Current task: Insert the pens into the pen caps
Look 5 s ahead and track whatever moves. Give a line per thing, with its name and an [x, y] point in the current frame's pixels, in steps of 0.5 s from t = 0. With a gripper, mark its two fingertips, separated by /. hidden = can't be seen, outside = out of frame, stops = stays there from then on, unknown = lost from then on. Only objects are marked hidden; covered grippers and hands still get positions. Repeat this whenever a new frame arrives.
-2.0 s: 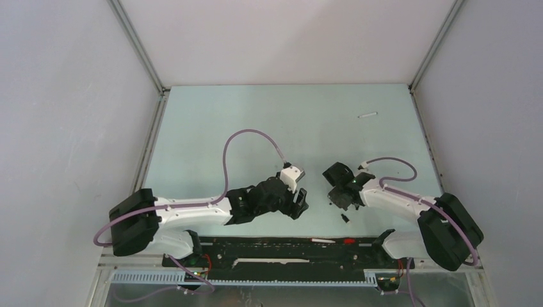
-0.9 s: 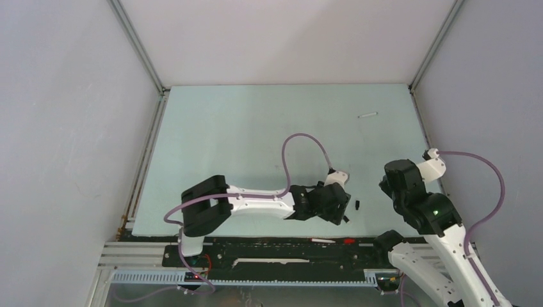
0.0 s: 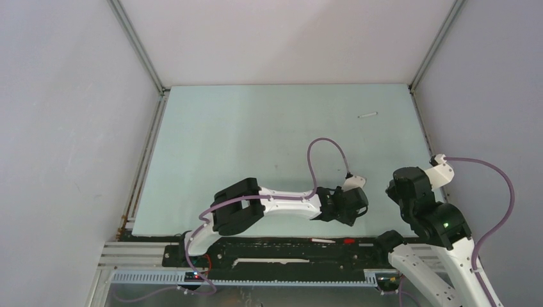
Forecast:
robot's left gripper: [342, 212]/[354, 218] [344, 215]/[352, 219] [332, 214]/[347, 223] [333, 217]/[344, 225] [344, 224]/[344, 224] [313, 223]/[313, 223] [296, 224]/[296, 225] [289, 205]/[298, 229] [276, 211]/[297, 218] [294, 225]/[315, 231] [303, 230]/[322, 235]
robot's right gripper: [394, 182]/[395, 183] [395, 183]/[395, 183] [394, 183]/[394, 184] [394, 184]/[394, 184] [393, 184]/[393, 184] [386, 180]/[386, 180] [364, 178]/[364, 178] [357, 179]/[357, 179] [361, 179]/[362, 179] stops

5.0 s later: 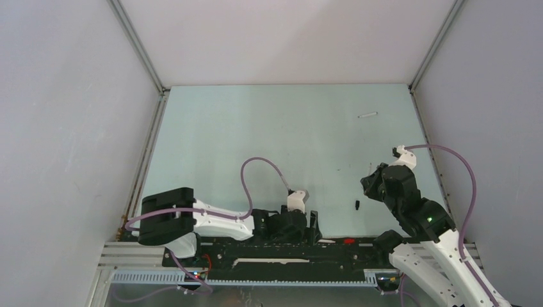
white pen: [370, 174] [369, 174] [369, 175] [369, 175] [369, 175] [369, 174] [365, 174] [346, 175] [342, 177] [340, 179] [336, 181]
robot's left gripper: [302, 230]/[321, 234] [298, 225]/[317, 228] [290, 221]/[309, 225] [293, 217]/[313, 222] [287, 212]/[303, 216] [288, 215]/[296, 218] [288, 217]/[289, 217] [276, 213]/[284, 215] [274, 213]/[281, 216] [278, 211]/[283, 214] [284, 212]/[284, 212]
robot's right gripper: [364, 180]/[364, 180] [364, 180]/[364, 180] [364, 181]/[364, 181] [363, 181]/[364, 181] [364, 181]/[364, 181] [364, 181]/[364, 181] [360, 180]/[360, 181] [342, 181]/[343, 181] [340, 184]/[341, 184] [338, 186]/[338, 186] [338, 189]/[338, 189]

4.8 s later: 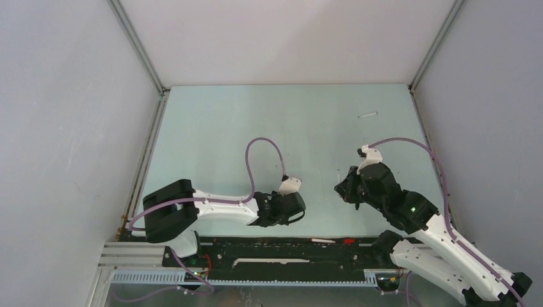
white pen: [339, 181] [330, 182] [294, 185] [265, 196] [248, 200] [247, 198] [248, 195] stops
black pen cap: hidden hidden [242, 179] [230, 174] [232, 177] [234, 178] [237, 179] stops
robot's left gripper: [283, 212]/[284, 212] [278, 204]/[278, 204] [242, 177]/[242, 177] [230, 170]/[230, 170] [231, 174]/[231, 174] [232, 175]/[232, 175] [236, 175]/[236, 175] stops
robot's right gripper: [337, 187]/[338, 187] [328, 189]/[329, 189] [293, 189]/[293, 189] [264, 197]/[264, 197] [245, 203]/[246, 203] [245, 201]/[245, 200] [246, 199]/[247, 198] stops

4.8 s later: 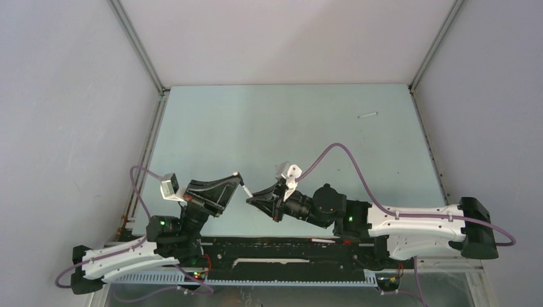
white pen: [249, 194] [253, 190] [257, 187] [250, 173] [249, 173] [246, 174] [247, 172] [259, 167] [263, 170] [264, 177] [269, 165]
black pen cap: [239, 179] [243, 176] [248, 172] [240, 161] [238, 161] [235, 161] [237, 160] [251, 154] [255, 159] [254, 163] [262, 152]
robot's left gripper: [239, 176]/[239, 176] [242, 175]/[242, 175] [247, 169]/[247, 169] [241, 160]/[241, 160] [238, 159]/[238, 159] [235, 160]/[235, 160] [237, 157]/[237, 157] [255, 155]/[255, 155] [259, 156]/[259, 156] [255, 166]/[255, 166] [263, 158]/[263, 158]
robot's right gripper: [248, 197]/[248, 197] [251, 195]/[251, 194] [257, 188]/[257, 188] [253, 176]/[253, 176] [251, 174]/[251, 174] [245, 178]/[245, 177] [245, 176]/[245, 175] [263, 171]/[264, 170] [266, 173]/[266, 173] [262, 184]/[262, 183] [270, 175]/[270, 175]

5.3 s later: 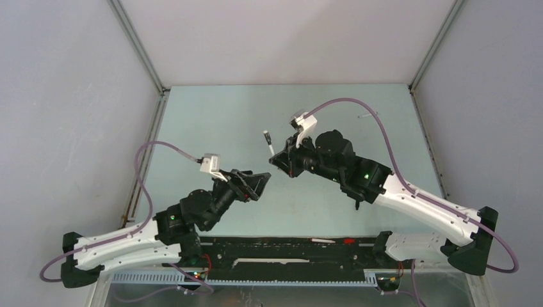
white pen: [272, 151] [269, 154] [266, 157] [253, 157] [256, 164] stops
black pen cap: [267, 137] [264, 141] [261, 145] [248, 140] hidden hidden [255, 153] stops
black pen cap: [357, 204] [357, 204] [357, 204] hidden hidden hidden [357, 204] [357, 204] hidden hidden [320, 183]
robot's left gripper: [252, 170]/[267, 172] [202, 178]/[225, 179] [189, 184]/[213, 186] stops
robot's right gripper: [272, 158]/[272, 158] [278, 157]/[279, 157] [265, 163]/[265, 163] [253, 161]/[254, 161] [253, 165]/[260, 165] [255, 162]/[267, 160] [299, 178]/[317, 177] [345, 199]/[358, 203] [351, 201]/[360, 205] [354, 202]/[355, 203] [321, 182]/[321, 182]

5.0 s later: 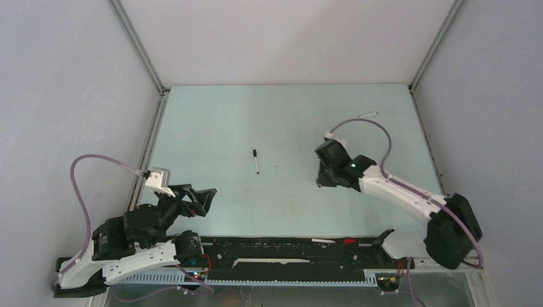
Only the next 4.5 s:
black pen cap: [320, 183] [292, 182] [279, 185] stops
white pen: [367, 114] [367, 114] [367, 114] [367, 114] [367, 114] [367, 114] [367, 114] [367, 114] [369, 121] [368, 130]
robot's right gripper: [320, 181]/[320, 181] [280, 182]/[280, 182] [276, 184]/[282, 183] [292, 148]/[309, 149] [341, 111]/[355, 116] [362, 112]/[374, 117] [370, 108]/[380, 114] [364, 112]/[369, 116] [364, 121]/[368, 123] [365, 135]/[367, 136]

